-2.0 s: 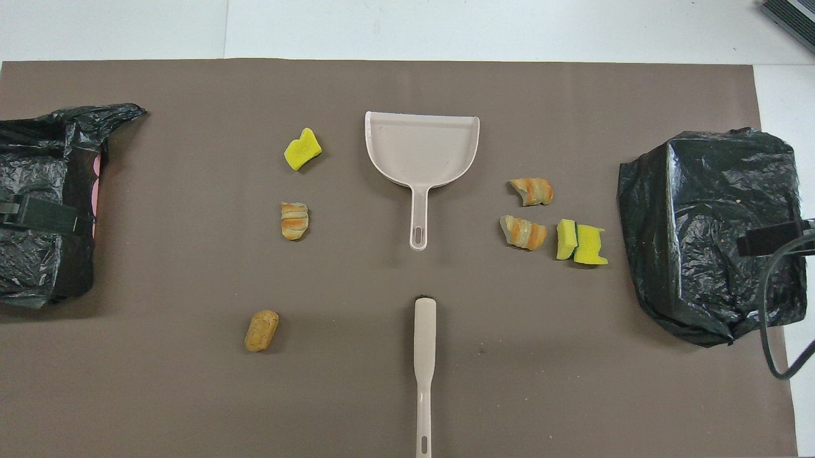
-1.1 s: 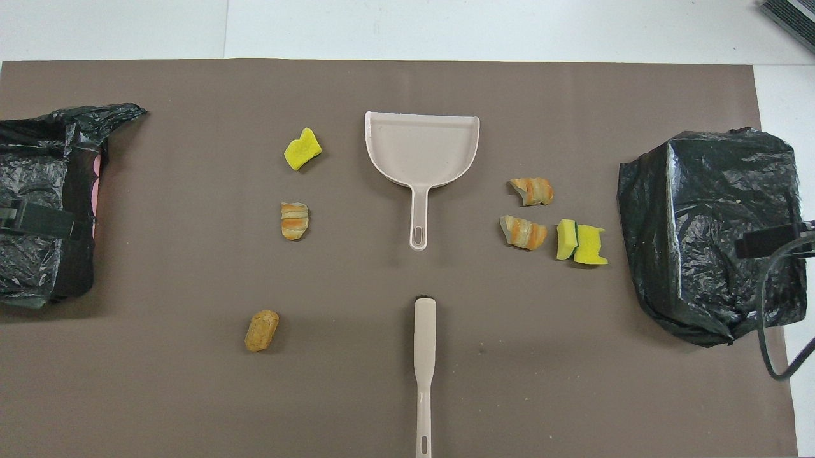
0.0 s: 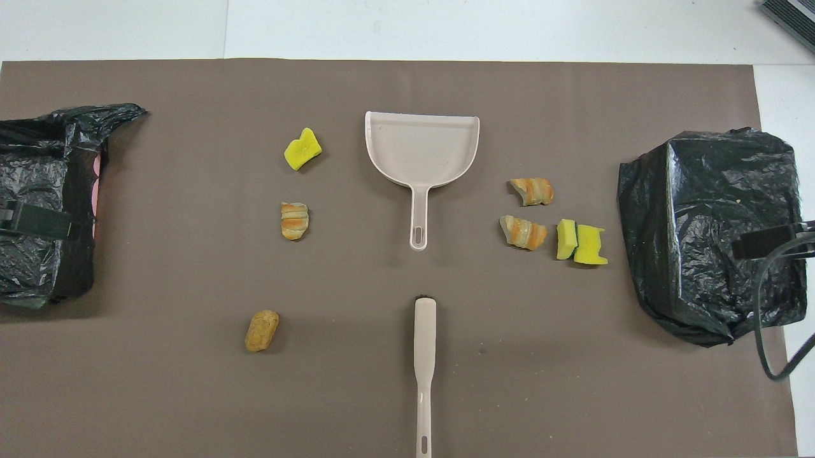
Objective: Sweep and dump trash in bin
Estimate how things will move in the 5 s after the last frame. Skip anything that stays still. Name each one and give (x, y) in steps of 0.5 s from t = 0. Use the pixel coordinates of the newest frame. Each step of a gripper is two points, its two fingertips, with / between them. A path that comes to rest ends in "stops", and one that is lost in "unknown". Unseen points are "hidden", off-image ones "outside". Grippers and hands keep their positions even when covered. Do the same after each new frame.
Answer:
beige hand brush: (424, 377) (424, 377) (424, 377) (424, 377) (424, 377) (424, 377) (424, 377) (423, 376) (395, 372) (302, 368) (250, 384)
robot's left gripper: (72, 232)/outside (77, 232)/(3, 224) (152, 247)/(82, 234) (315, 303)/(252, 290) (405, 366)/(348, 354) (447, 413)/(397, 398) (449, 424)/(402, 408) (433, 417)/(409, 409) (395, 411)/(381, 407) (305, 406)/(289, 405) (261, 417)/(244, 424)
robot's right gripper: outside/(740, 249) (810, 245)/(736, 251) (804, 238)/(731, 245) (737, 201)/(670, 211) (678, 180)/(618, 190) (623, 181)/(569, 189) (603, 187)/(552, 195) (602, 190)/(551, 198) (602, 190)/(551, 198) (555, 204)/(502, 205) (463, 221)/(416, 214)

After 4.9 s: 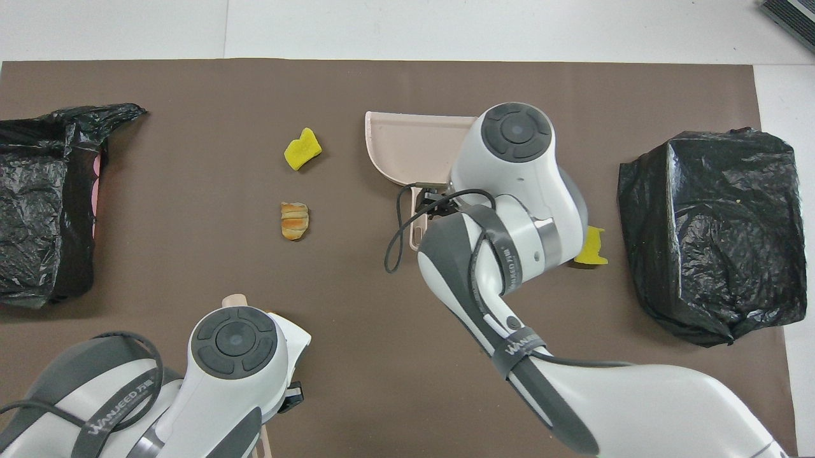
beige dustpan: (422, 158) (422, 158) (422, 159) (422, 153) (436, 146) (434, 177) (418, 218) (398, 238) (391, 242) stops
beige hand brush: (251, 379) (247, 403) (278, 379) (284, 330) (282, 283) (271, 264) (249, 258) (243, 258) (289, 271) (312, 269) (294, 237)
striped croissant piece: (294, 220) (294, 220) (294, 220) (294, 220) (294, 218) (295, 215) (295, 214) (295, 214) (332, 227) (374, 240) (399, 248)
brown oval bread roll: hidden (261, 331) (263, 324) hidden (285, 238) (286, 240) (287, 243) (287, 243) (325, 260) (359, 269) (377, 271)
robot's left gripper: (265, 414)/(249, 419) (272, 427)/(258, 437) (314, 394)/(306, 407) (324, 331)/(318, 344) (326, 284)/(320, 297) (309, 283)/(300, 293) (269, 283)/(256, 290) (245, 290)/(231, 290) (286, 300)/(273, 297) (331, 323)/(319, 318) (291, 267)/(278, 262)
robot's right gripper: (480, 220)/(431, 214) (444, 224)/(398, 217) (433, 225)/(410, 222) (431, 222)/(415, 221) (476, 202)/(459, 206) (503, 227)/(490, 239) (504, 238)/(497, 254) (473, 255)/(468, 271) (467, 261)/(461, 277) stops

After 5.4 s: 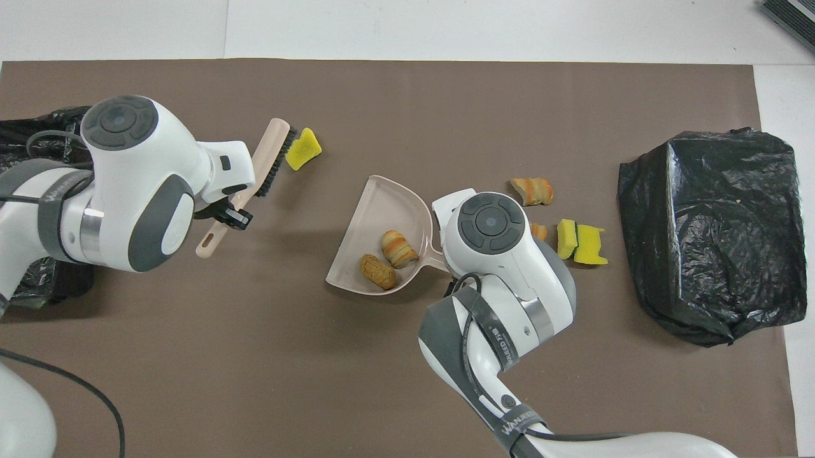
beige dustpan: (390, 240) (390, 240) (390, 240) (390, 240) (390, 240) (391, 238) (419, 206) (500, 159) (613, 128) (722, 160) (769, 207)
beige hand brush: (244, 186) (223, 147) (253, 168) (284, 213) (307, 231) (302, 237) (291, 278) (323, 343) (376, 399) (377, 412) (377, 413)
yellow heart-shaped sponge piece: (302, 149) (302, 149) (307, 157) (336, 203) (359, 222) (371, 224) (399, 191) (478, 142) (586, 111) (689, 149) (735, 200)
striped croissant piece: (399, 248) (399, 248) (399, 248) (399, 248) (399, 248) (400, 246) (427, 217) (505, 173) (614, 143) (721, 174) (770, 216)
brown oval bread roll: (377, 271) (377, 271) (377, 271) (377, 271) (377, 271) (378, 268) (402, 237) (477, 192) (585, 164) (693, 198) (742, 248)
robot's left gripper: (233, 220)/(221, 213) (208, 177)/(196, 169) (236, 195)/(227, 186) (263, 241)/(254, 232) (314, 275)/(302, 268) (298, 269)/(284, 264) (279, 308)/(263, 308) (333, 379)/(317, 380) (389, 441)/(375, 442) (389, 452)/(375, 453) (387, 453)/(373, 453)
robot's right gripper: (466, 262)/(460, 277) (466, 262)/(460, 277) (466, 262)/(459, 277) (466, 263)/(459, 278) (466, 263)/(459, 278) (466, 263)/(459, 278) (487, 243)/(478, 258) (574, 199)/(563, 214) (709, 172)/(697, 189) outside outside

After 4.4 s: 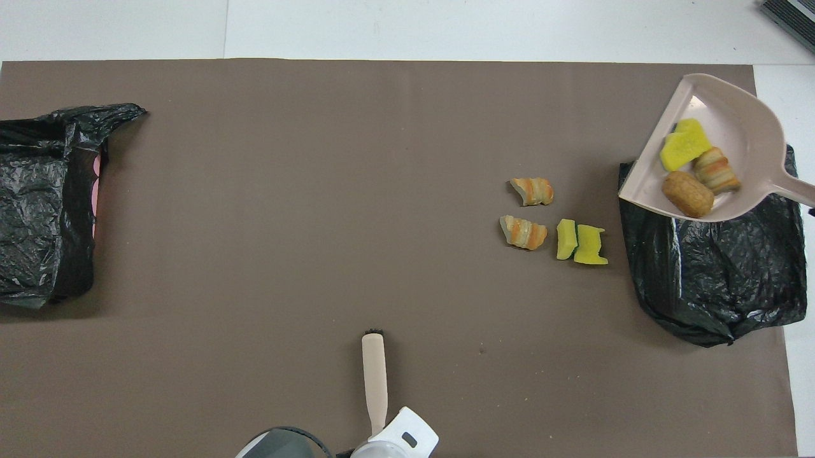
beige dustpan: (717, 155) (764, 202) (795, 234) (797, 238) (811, 236) (751, 214) (685, 191) (600, 175) (489, 167) (401, 156) (373, 162)
yellow heart-shaped sponge piece: (684, 144) (730, 195) (754, 233) (734, 247) (737, 243) (742, 244) (748, 246) stops
striped croissant piece: (716, 169) (765, 212) (786, 249) (752, 274) (754, 280) stops
brown oval bread roll: (688, 193) (737, 243) (757, 280) (720, 290) (723, 294) (723, 294) (723, 294) (723, 294) hidden (723, 294) (723, 294)
robot's left gripper: (389, 452)/(375, 453) (387, 453)/(373, 453) (389, 452)/(371, 453) (397, 421)/(347, 422) (335, 308)/(279, 305) (234, 236)/(166, 226) (126, 206)/(48, 195) (80, 204)/(2, 192) (73, 213)/outside (71, 219)/outside (70, 224)/outside
robot's right gripper: outside outside outside outside outside outside outside (689, 230)/(670, 246) (522, 238)/(503, 244) (408, 219)/(390, 219) (382, 223)/(364, 223)

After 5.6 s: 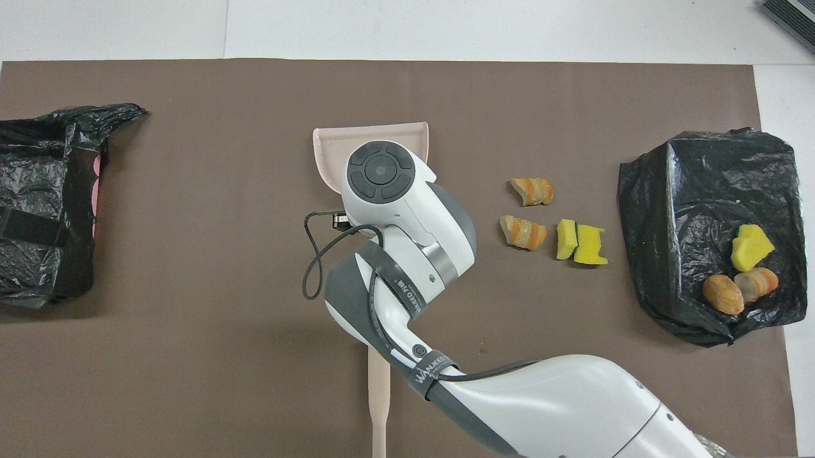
beige hand brush: (378, 411) (378, 411) (378, 411) (378, 411) (378, 411) (378, 411) (379, 411) (390, 409) (438, 379) (523, 313) (590, 264)
robot's left gripper: (60, 238)/outside (61, 236)/outside (64, 237)/outside (82, 224)/(5, 213) (221, 199)/(155, 189) (337, 202)/(278, 196) (390, 206)/(340, 203) (399, 222)/(355, 218) (382, 224)/(366, 223) (373, 213)/(357, 212) (351, 216)/(338, 207)
robot's right gripper: (387, 228)/(365, 228) (421, 222)/(372, 222) (464, 242)/(408, 248) (431, 351)/(373, 355) (415, 436)/(361, 439) (407, 450)/(357, 451) (394, 453)/(371, 453) (394, 454)/(380, 454) (443, 421)/(428, 420) (527, 351)/(511, 350) (629, 290)/(614, 292)

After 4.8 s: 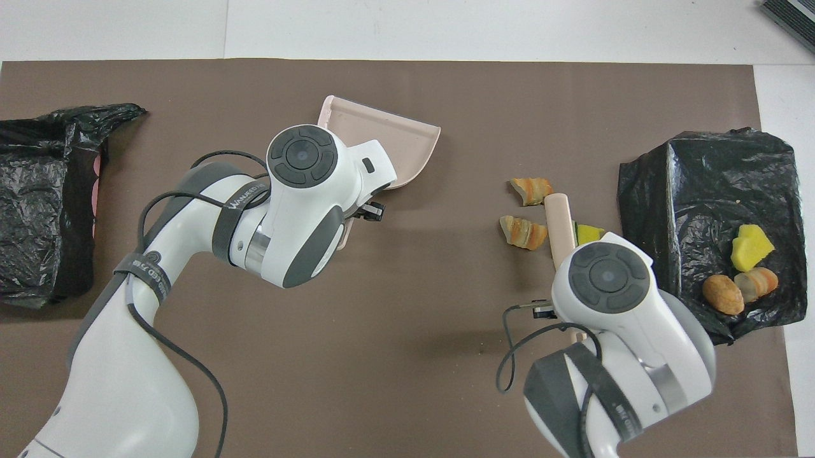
beige dustpan: (372, 151) (391, 176) (396, 207) (396, 235) (402, 250) (401, 253) (399, 253) (396, 251) (391, 245) stops
beige hand brush: (568, 275) (611, 253) (580, 261) (529, 267) (539, 262) (531, 277) (470, 292) (465, 279) (532, 220) (546, 196) (497, 226)
striped croissant piece: (532, 191) (532, 191) (529, 189) (514, 181) (514, 182) (514, 182) (514, 182) (514, 182) (514, 182) (498, 189) (459, 207)
striped croissant piece: (523, 233) (523, 233) (514, 231) (470, 225) (462, 221) (460, 220) (449, 212) (441, 207) (441, 207) (437, 208) (428, 210)
yellow split sponge piece: (581, 242) (581, 242) (561, 249) (504, 253) (503, 246) (495, 249) (435, 254) (388, 253) (382, 248) stops
robot's left gripper: (360, 211)/(344, 206) (347, 224)/(336, 213) (337, 241)/(331, 227) (333, 259)/(329, 244) (338, 272)/(335, 256) (337, 273)/(334, 257) (336, 273)/(333, 258) (334, 273)/(332, 258) (329, 272)/(324, 257) stops
robot's right gripper: (578, 312)/(563, 313) (631, 288)/(616, 290) (592, 298)/(578, 299) (532, 305)/(519, 305) (564, 296)/(549, 295) (546, 314)/(532, 314) (473, 337)/(460, 338) (464, 331)/(450, 333) (567, 248)/(554, 252) (588, 221)/(576, 227) (519, 257)/(507, 262)

